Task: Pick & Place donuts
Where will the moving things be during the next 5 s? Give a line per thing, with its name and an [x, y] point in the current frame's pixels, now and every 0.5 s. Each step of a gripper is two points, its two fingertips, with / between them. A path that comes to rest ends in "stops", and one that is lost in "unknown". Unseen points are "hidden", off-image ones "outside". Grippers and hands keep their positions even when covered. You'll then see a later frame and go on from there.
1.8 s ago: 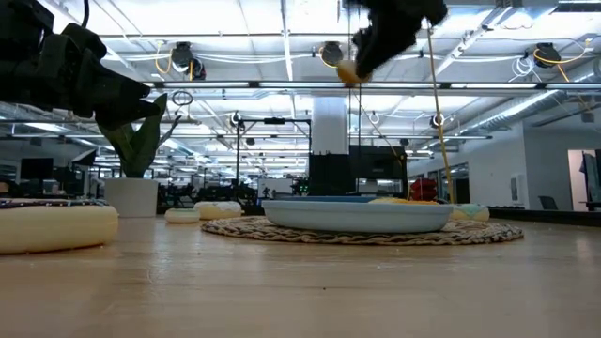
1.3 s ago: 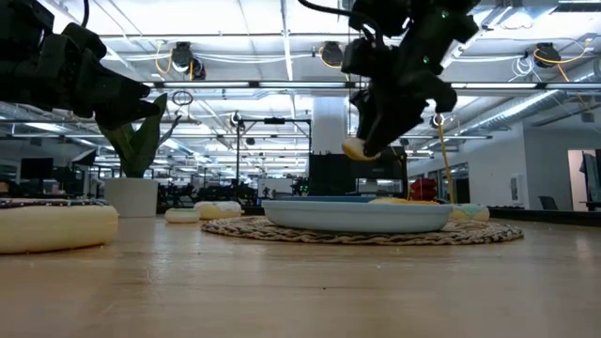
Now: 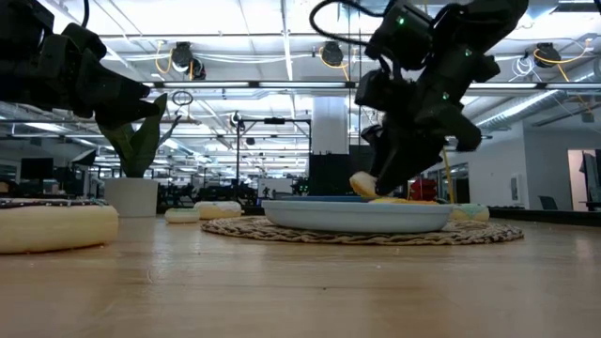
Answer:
small pink-frosted donut: [367, 186] [360, 189] [359, 191] [358, 193] [358, 194] hidden hidden hidden hidden hidden hidden
robot's right gripper: [377, 190]/[368, 189] [370, 192]/[361, 190] [372, 189]/[364, 187] [372, 189]/[363, 187] [372, 190]/[359, 186] [373, 176]/[360, 173] [385, 112]/[374, 117] [429, 152]/[434, 148] [446, 167]/[458, 164] [465, 195]/[474, 191] [468, 203]/[478, 197]

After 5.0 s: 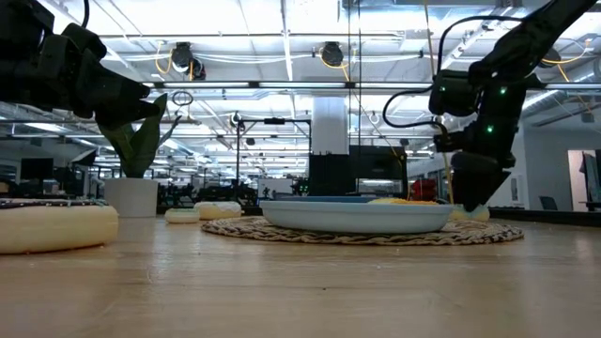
light blue frosted donut: [464, 213] [464, 213] [465, 213] [465, 213] [437, 188] [408, 163] [390, 160] [374, 162] [361, 166] [363, 176] [364, 185]
robot's right gripper: [468, 203]/[478, 197] [465, 208]/[475, 203] [467, 207]/[473, 204] [466, 206]/[470, 204] [449, 189]/[453, 188] [418, 156]/[422, 159] [392, 127]/[394, 130] [376, 114]/[378, 118] [369, 166]/[371, 167] [372, 185]/[374, 186] [374, 186]/[376, 185]

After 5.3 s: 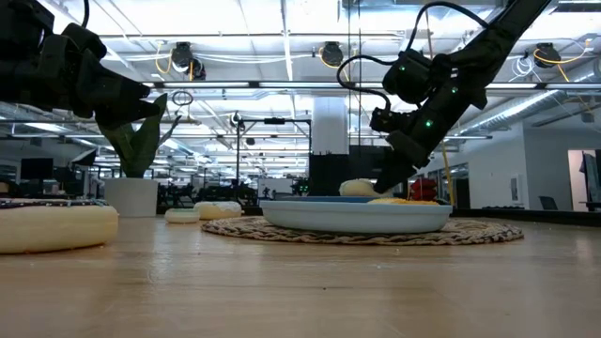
light blue frosted donut: [365, 191] [365, 191] [365, 191] [364, 191] [366, 192] [366, 193] [366, 194] [368, 197] [370, 200] stops
robot's right gripper: [376, 187]/[378, 187] [376, 187]/[378, 187] [376, 187]/[378, 187] [374, 186]/[376, 186] [376, 188]/[379, 188] [375, 188]/[379, 187] [374, 187]/[380, 188] [377, 190]/[385, 192] [376, 190]/[386, 192] [369, 181]/[378, 185] [373, 136]/[379, 146]

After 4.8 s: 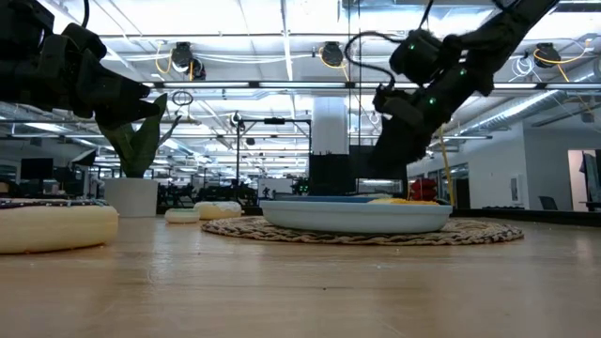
robot's left gripper: [162, 110]/[152, 94] [162, 110]/[152, 93] [162, 110]/[152, 93] [162, 110]/[152, 94] [162, 110]/[152, 93] [162, 110]/[152, 93] [162, 110]/[152, 93] [162, 110]/[152, 94] [163, 110]/[154, 97] [163, 107]/[158, 90] [165, 141]/[176, 132]
robot's right gripper: [368, 161]/[375, 168] [386, 98]/[389, 115] [420, 63]/[417, 85] [451, 68]/[444, 90] [468, 66]/[456, 87] [467, 74]/[455, 91] [467, 78]/[455, 96] stops

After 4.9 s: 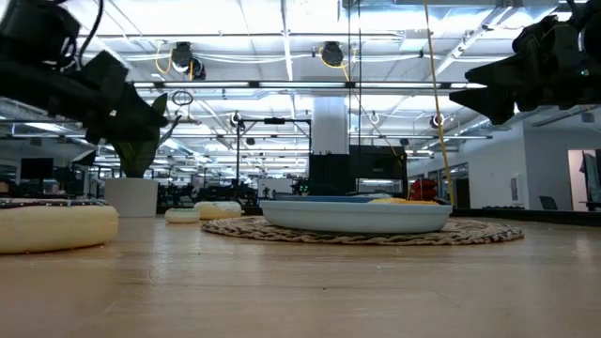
white frosted donut: [218, 210] [218, 210] [219, 210] [220, 210] [226, 201] [258, 155] [306, 145] [333, 162] [340, 179] [344, 188] [346, 192]
robot's left gripper: [160, 138]/[171, 126] [190, 172]/[198, 178] [205, 208]/[211, 217] [206, 213]/[212, 218] [210, 212]/[214, 214] [237, 170]/[242, 169] [300, 137]/[305, 135] [334, 187]/[340, 188] [335, 187]/[340, 189] stops

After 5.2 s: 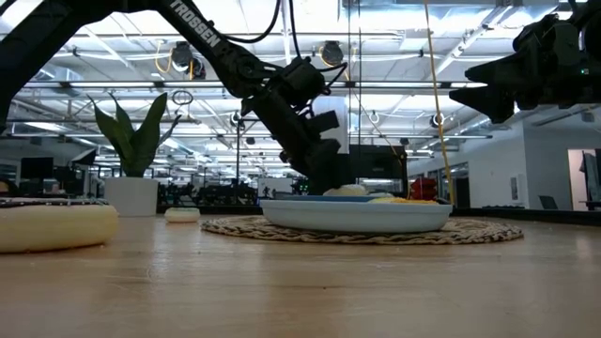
chocolate sprinkle donut: [36, 226] [36, 226] [36, 226] [36, 226] [36, 226] [36, 226] [36, 226] [36, 226] [40, 226] [54, 226] [66, 227]
robot's left gripper: [330, 186]/[343, 190] [305, 134]/[311, 135] [200, 107]/[204, 95] [133, 96]/[104, 74] [20, 127]/outside [26, 130]/outside [37, 143]/outside [17, 205]/outside [32, 208]/outside [50, 209]/outside [58, 210]/[15, 219]

